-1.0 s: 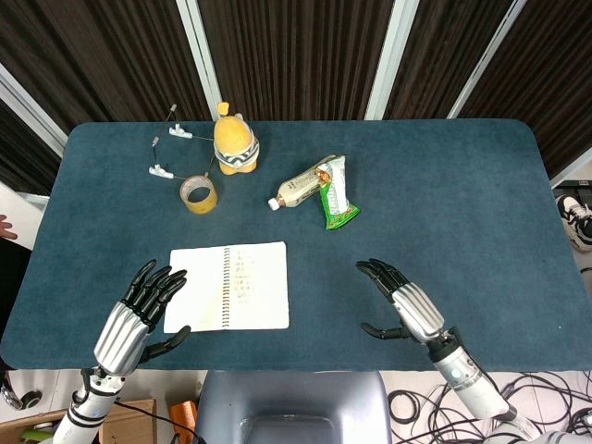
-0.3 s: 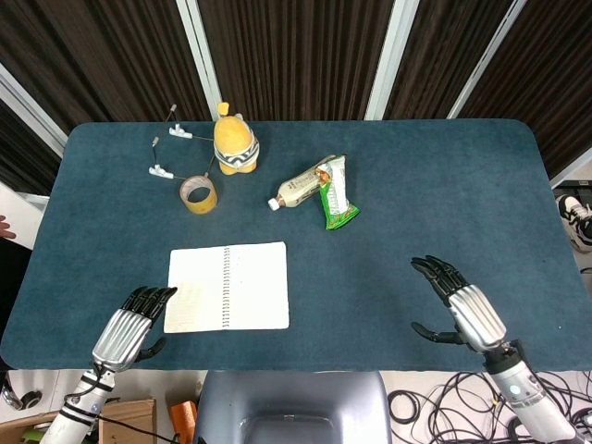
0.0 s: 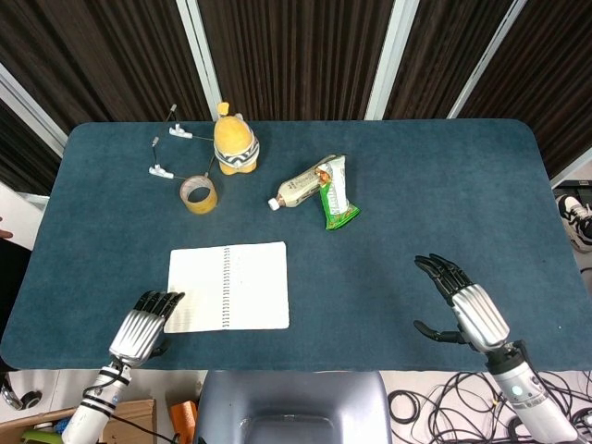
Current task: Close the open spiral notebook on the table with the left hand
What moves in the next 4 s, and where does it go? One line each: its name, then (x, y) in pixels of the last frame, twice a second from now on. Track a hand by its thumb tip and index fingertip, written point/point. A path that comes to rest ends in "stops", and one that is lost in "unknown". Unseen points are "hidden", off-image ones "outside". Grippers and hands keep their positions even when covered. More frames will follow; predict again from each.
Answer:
spiral notebook: (228, 287) (228, 287) (228, 286) (230, 283) (232, 280) (238, 277) (256, 278) (264, 281) (265, 281)
left robot hand: (166, 348)/(184, 294) (176, 344)/(194, 294) (184, 335)/(197, 293) (185, 328)/(198, 295) (190, 313)/(196, 295) (203, 308)/(213, 295) (233, 314)/(261, 289) (251, 310)/(262, 265) (182, 299)/(178, 249)
right robot hand: (414, 322)/(414, 262) (416, 321)/(419, 261) (419, 321)/(422, 261) (421, 321)/(424, 261) (423, 322)/(426, 262) (425, 321)/(430, 261) (426, 320)/(432, 260) (429, 320)/(434, 259) (452, 318)/(457, 258)

